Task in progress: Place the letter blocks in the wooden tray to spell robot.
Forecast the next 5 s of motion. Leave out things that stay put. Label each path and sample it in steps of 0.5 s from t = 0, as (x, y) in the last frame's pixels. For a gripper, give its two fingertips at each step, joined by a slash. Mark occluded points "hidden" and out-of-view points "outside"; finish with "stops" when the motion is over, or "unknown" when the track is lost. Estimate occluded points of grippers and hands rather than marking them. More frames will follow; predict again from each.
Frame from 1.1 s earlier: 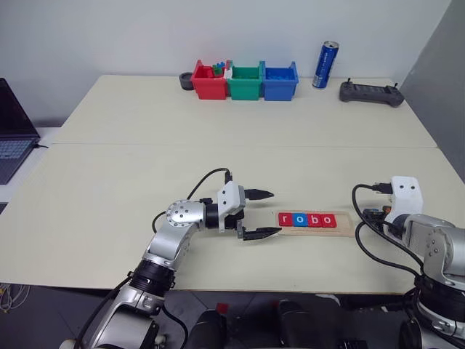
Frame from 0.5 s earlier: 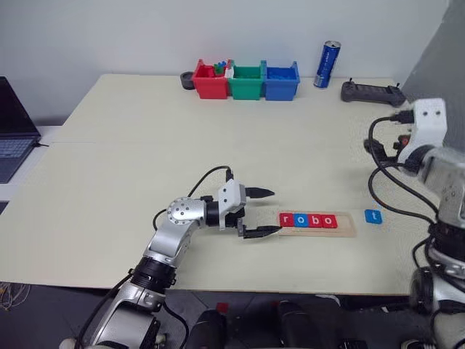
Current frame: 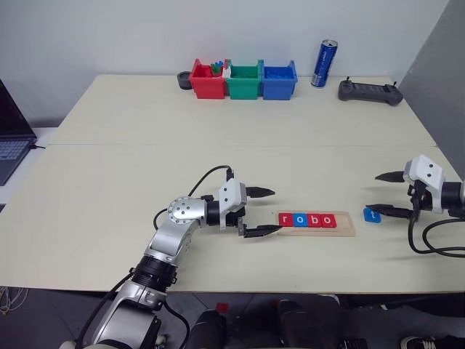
blue letter t block: (373, 215) (372, 214) (372, 214) (359, 216) (344, 219) stops
right gripper: (375, 178)/(365, 206) (370, 196)/(369, 219) (368, 207)/(367, 222) (354, 209)/(355, 224) (338, 211)/(341, 227) (340, 210)/(342, 226) (339, 208)/(341, 227) (337, 202)/(341, 232) (335, 203)/(338, 217) (332, 205)/(334, 207) (331, 205)/(332, 207)

